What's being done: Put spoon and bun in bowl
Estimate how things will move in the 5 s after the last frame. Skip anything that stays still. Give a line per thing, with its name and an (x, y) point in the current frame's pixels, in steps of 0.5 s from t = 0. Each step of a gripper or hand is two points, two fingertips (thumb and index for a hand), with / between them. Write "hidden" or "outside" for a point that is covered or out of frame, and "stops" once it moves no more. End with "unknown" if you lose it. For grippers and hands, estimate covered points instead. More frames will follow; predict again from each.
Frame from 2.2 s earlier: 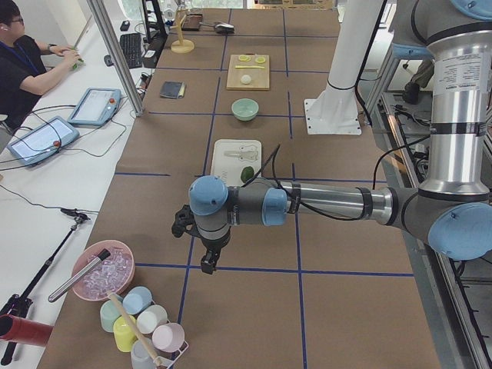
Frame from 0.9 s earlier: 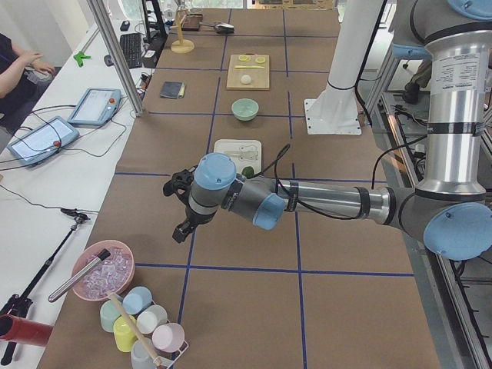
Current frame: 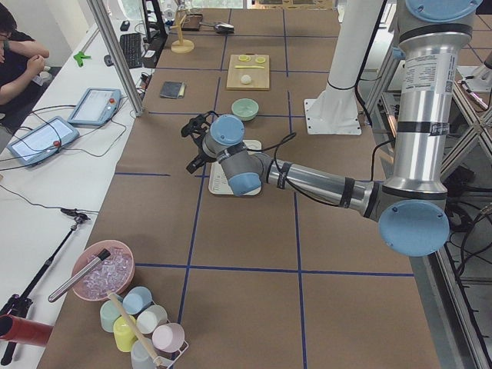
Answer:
white spoon: hidden hidden (241, 155) (241, 155) (241, 155) (241, 155) (240, 144) (239, 121) (236, 105) (242, 105) (241, 110)
hand on the left: (36, 56)/(44, 58) (46, 55)/(54, 58) (57, 55)/(65, 58) (57, 54)/(66, 58) (53, 54)/(62, 57) (53, 54)/(62, 57) (56, 54)/(65, 58) (61, 56)/(70, 58) stops
hand on the right: (2, 54)/(2, 62) (11, 54)/(10, 63) (20, 54)/(18, 64) (24, 54)/(21, 66) stops
robot's left gripper: (193, 168)/(212, 153) (214, 161)/(225, 144) (230, 159)/(232, 146) (233, 156)/(234, 145) (233, 158)/(235, 149) (233, 157)/(234, 151) (232, 154)/(233, 151) (232, 126)/(232, 124) (231, 109)/(230, 107) (237, 109)/(236, 107) (239, 112)/(236, 107)

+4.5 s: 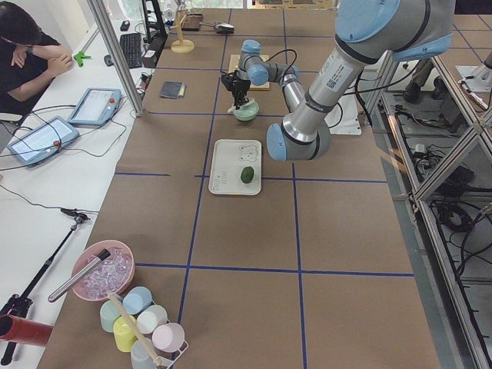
hand on the left: (62, 57)/(71, 59) (62, 56)/(71, 59) (61, 57)/(69, 59) (59, 58)/(67, 61) (58, 59)/(67, 62) (57, 59)/(66, 62) (56, 60)/(66, 63) (44, 54)/(54, 56) (31, 48)/(40, 49) (29, 51)/(37, 53) (35, 62)/(43, 65)
hand on the right: (26, 56)/(22, 68) (26, 56)/(22, 68) (26, 56)/(22, 68) (26, 56)/(22, 68) (26, 57)/(22, 69) (26, 58)/(22, 70) (26, 58)/(22, 71) (18, 55)/(15, 67) (8, 52)/(6, 62) (4, 51)/(2, 60) (3, 50)/(2, 59)
robot's left gripper: (237, 109)/(236, 107) (239, 112)/(236, 107) (237, 112)/(236, 101) (208, 125)/(218, 114) (182, 186)/(197, 169) (203, 253)/(213, 227) (217, 266)/(225, 238) stops
robot's right gripper: (255, 5)/outside (255, 5)/outside (253, 4)/outside (250, 1)/outside (247, 4)/outside (248, 14)/(243, 8) (248, 38)/(245, 30) (247, 69)/(244, 60) (247, 77)/(245, 69) (248, 80)/(246, 74) (248, 79)/(247, 77)

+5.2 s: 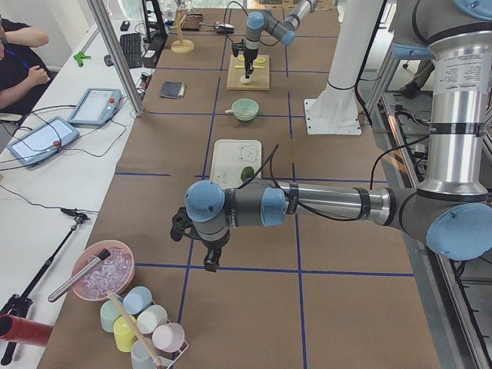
round white bun: (246, 79) (246, 86) (246, 93) (246, 101) (246, 109) stops
hand on the left: (38, 67)/(45, 71) (34, 57)/(41, 60) (30, 48)/(37, 51) (24, 42)/(32, 45) (19, 36)/(27, 39) outside outside outside outside outside outside
hand on the right: (3, 50)/(2, 59) (4, 50)/(3, 60) (5, 51)/(5, 60) (6, 50)/(5, 60) (6, 49)/(6, 59) (17, 57)/(18, 67) (28, 66)/(30, 75) (38, 75)/(42, 82) outside outside outside
robot's right gripper: (247, 79)/(247, 78) (245, 83)/(245, 82) (247, 95)/(247, 94) (247, 105)/(247, 104) (247, 109)/(248, 99) (236, 90)/(235, 80) (227, 53)/(222, 44) (231, 22)/(228, 14) (246, 9)/(247, 2) (250, 7)/(251, 1) (250, 7)/(251, 1)

